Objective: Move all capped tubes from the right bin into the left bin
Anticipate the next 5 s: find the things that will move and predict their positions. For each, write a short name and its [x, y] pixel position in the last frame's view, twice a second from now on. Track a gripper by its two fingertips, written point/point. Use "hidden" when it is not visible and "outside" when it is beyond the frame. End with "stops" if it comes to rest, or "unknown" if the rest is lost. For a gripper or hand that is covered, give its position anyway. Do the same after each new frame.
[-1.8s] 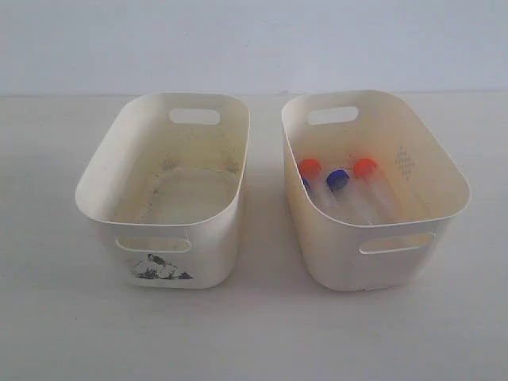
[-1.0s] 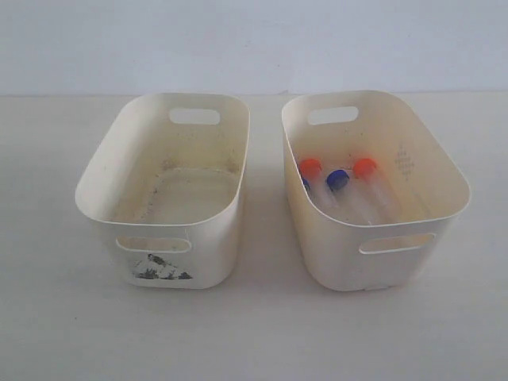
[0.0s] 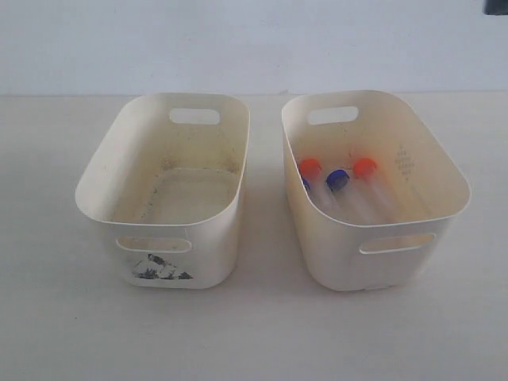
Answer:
blue-capped clear tube: [353, 199] [353, 199] [353, 199] [354, 178] [356, 143] [357, 107] [262, 150] [167, 193] [161, 197] stops
robot's right gripper: outside outside [367, 118]/[367, 118] [339, 183]/[372, 171] [341, 212]/[365, 202] [337, 110]/[360, 103] [166, 72]/[204, 62] [324, 70]/[327, 70] [337, 166]/[339, 166] [333, 185]/[336, 185] [313, 178]/[349, 173]

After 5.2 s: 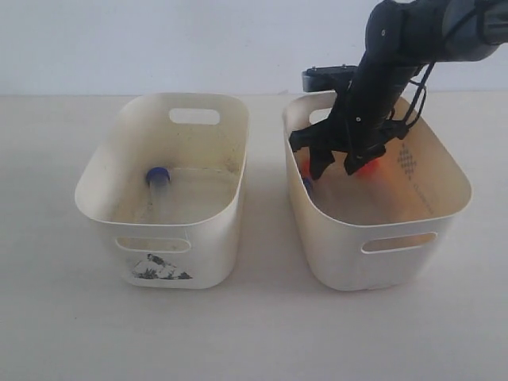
blue-capped clear tube: [160, 198] [160, 198] [160, 198] [174, 188] [188, 179] [202, 169] stops
orange-capped clear tube: [321, 190] [329, 136] [337, 83] [285, 134] [232, 185] [179, 236] [179, 236] [179, 236] [179, 236] [179, 236] hidden
blue-capped clear tube: [317, 207] [309, 206] [302, 204] [302, 204] [302, 204] [302, 204] [302, 204] [301, 204] hidden hidden hidden
plain cream plastic bin: [372, 190] [368, 189] [363, 189] [363, 189] [363, 189] [363, 189] [363, 189] [361, 189] [352, 189] stops
robot's right gripper: [311, 175]/[345, 170] [316, 189]/[336, 186] [311, 75]/[335, 75] [137, 65]/[178, 64] [341, 87]/[341, 87] [315, 164]/[315, 164] [315, 171]/[315, 171] [295, 169]/[333, 177] [298, 205]/[329, 203] [307, 131]/[331, 129] [134, 87]/[169, 81]

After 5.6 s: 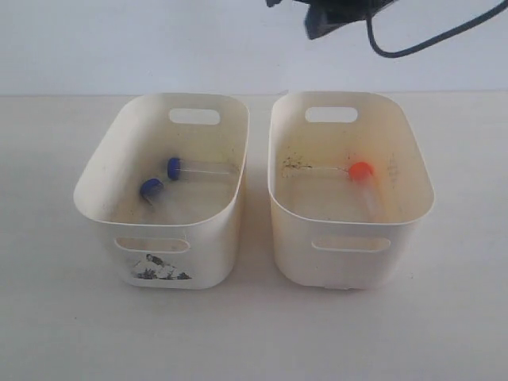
orange-capped clear tube: [368, 193] [368, 193] [368, 193] [368, 193] [369, 193] [370, 194] [370, 198] [361, 198] [359, 198] [355, 197] [301, 132]
plain cream plastic bin: [348, 190] [348, 190] [348, 190] [348, 190] [348, 190] [349, 190] [352, 190] [352, 190] [352, 190] [352, 190] [338, 188]
robot's right gripper: [313, 29]/[313, 29] [333, 88]/[333, 88] [346, 124]/[346, 124] [359, 170]/[359, 169] [351, 187]/[351, 187] [332, 200]/[383, 180] [346, 212]/[386, 196] [352, 218]/[376, 209] [355, 218]/[378, 208] [350, 213]/[371, 204] [317, 121]/[343, 114]

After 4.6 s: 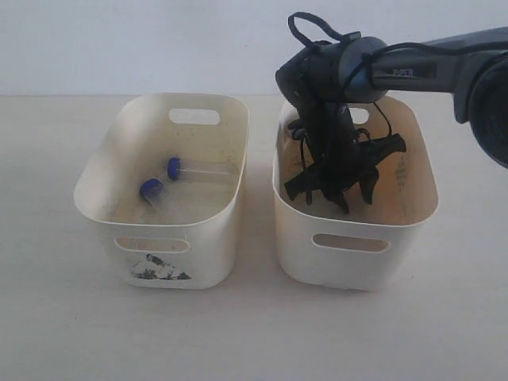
blue-capped clear tube: [169, 209] [169, 209] [174, 206] [185, 199] [190, 194] stops
orange-capped clear tube: [355, 197] [273, 110] [177, 115] [158, 224] [155, 231] stops
plain cream plastic bin: [352, 190] [338, 188] stops
robot's right gripper: [342, 211]/[363, 203] [308, 99]/[335, 93] [106, 48]/[151, 50] [264, 7]/[267, 7] outside outside outside outside outside outside outside

